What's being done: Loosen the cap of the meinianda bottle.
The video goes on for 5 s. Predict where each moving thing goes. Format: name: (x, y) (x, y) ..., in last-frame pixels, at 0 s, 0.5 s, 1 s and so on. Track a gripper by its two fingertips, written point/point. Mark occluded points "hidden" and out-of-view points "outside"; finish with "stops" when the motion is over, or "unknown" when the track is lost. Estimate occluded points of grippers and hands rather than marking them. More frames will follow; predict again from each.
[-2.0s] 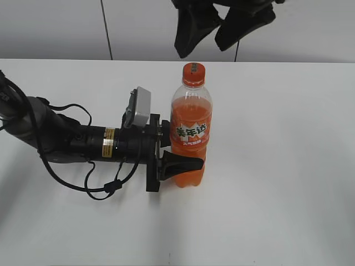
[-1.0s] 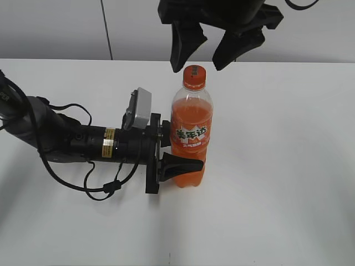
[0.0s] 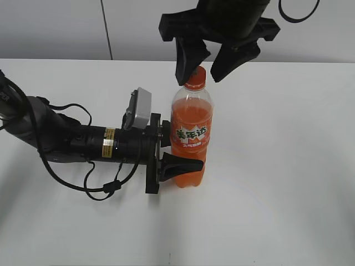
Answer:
robot's right gripper: (181, 79)/(212, 77) (187, 79)/(205, 77) (192, 85)/(198, 72) (199, 86)/(190, 71) (200, 84)/(185, 70) (197, 85)/(182, 70) (195, 87)/(180, 70) (195, 92)/(178, 67) (173, 83)/(165, 51) (168, 54)/(198, 44) (184, 48)/(221, 47)

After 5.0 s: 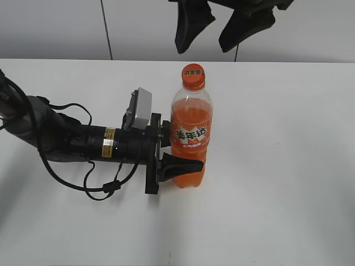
orange bottle cap: (194, 75) (194, 75) (194, 75) (194, 75) (194, 75) (194, 76) (195, 76) (195, 76) (195, 76) (194, 76) (210, 65)
robot's right gripper: (183, 48)/(221, 47) (176, 65)/(214, 65) (175, 77)/(211, 74) (181, 76)/(215, 72) (176, 77)/(211, 74) (179, 78)/(211, 73) (186, 77)/(205, 73) (187, 78)/(204, 72) (192, 81)/(201, 69) (195, 84)/(193, 68) (196, 82)/(190, 65)

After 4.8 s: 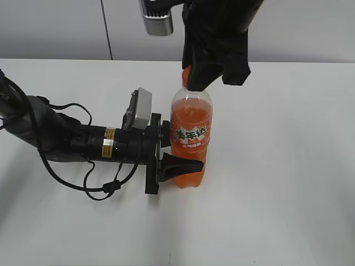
orange bottle cap: (193, 76) (229, 54) (265, 32) (300, 77) (283, 127) (272, 143) (268, 147) (263, 146) stops
robot's left gripper: (200, 148)/(201, 166) (200, 148)/(201, 167) (200, 148)/(201, 167) (200, 148)/(201, 167) (200, 148)/(201, 167) (200, 148)/(201, 166) (200, 148)/(201, 166) (200, 148)/(201, 166) (200, 147)/(201, 165) (198, 139)/(203, 161) (200, 123)/(206, 143)
robot's right gripper: (195, 86)/(190, 69) (199, 69)/(194, 51) (235, 39)/(246, 26) (305, 67)/(320, 65) (270, 131)/(282, 131) (262, 143)/(272, 143) (258, 147)/(278, 146) (260, 141)/(284, 140) stops

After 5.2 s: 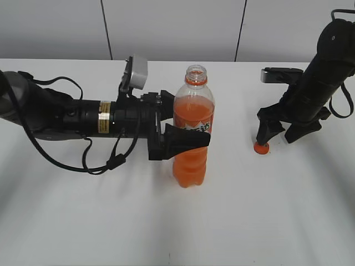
robot's left gripper: (201, 116)/(207, 137) (203, 99)/(209, 121) (204, 79)/(211, 99) (205, 57)/(212, 77) outside/(207, 7) outside (16, 16)/(37, 0) (4, 17)/(25, 3) (8, 25)/(29, 12) (13, 26)/(33, 13) (14, 26)/(34, 13)
robot's right gripper: (261, 142)/(286, 140) (261, 142)/(286, 140) (261, 142)/(286, 140) (261, 142)/(285, 140) (265, 125)/(290, 123) (272, 112)/(300, 111) (277, 117)/(305, 116) (293, 118)/(324, 116) (316, 120)/(349, 119) (315, 116)/(347, 116) (314, 115)/(346, 115)

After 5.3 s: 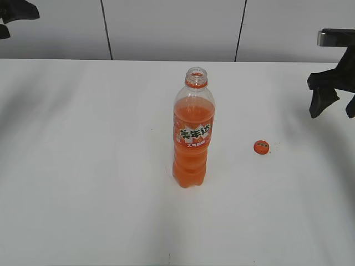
robot's left gripper: (14, 26)/(34, 13) (17, 22)/(38, 9) outside (7, 57)/(36, 55) (5, 75)/(34, 72) (4, 79)/(33, 75) outside/(10, 43) outside outside stops
robot's right gripper: (314, 115)/(346, 115) (314, 115)/(346, 115) (314, 115)/(346, 115) (314, 115)/(346, 115) (314, 115)/(346, 114) (305, 113)/(337, 115) (329, 89)/outside outside outside stops

